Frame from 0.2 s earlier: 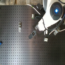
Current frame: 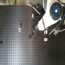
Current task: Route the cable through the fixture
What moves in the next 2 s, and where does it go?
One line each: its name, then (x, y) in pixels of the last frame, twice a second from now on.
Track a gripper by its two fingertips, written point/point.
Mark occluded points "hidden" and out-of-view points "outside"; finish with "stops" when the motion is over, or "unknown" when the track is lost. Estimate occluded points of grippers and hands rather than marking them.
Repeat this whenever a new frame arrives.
white cable: (46, 23) (43, 23) (41, 24) (40, 24) (39, 24)
robot's right gripper: (46, 22)/(46, 22) (42, 22)/(42, 22) (40, 22)/(40, 22) (36, 22)/(36, 22) (36, 22)/(37, 22)

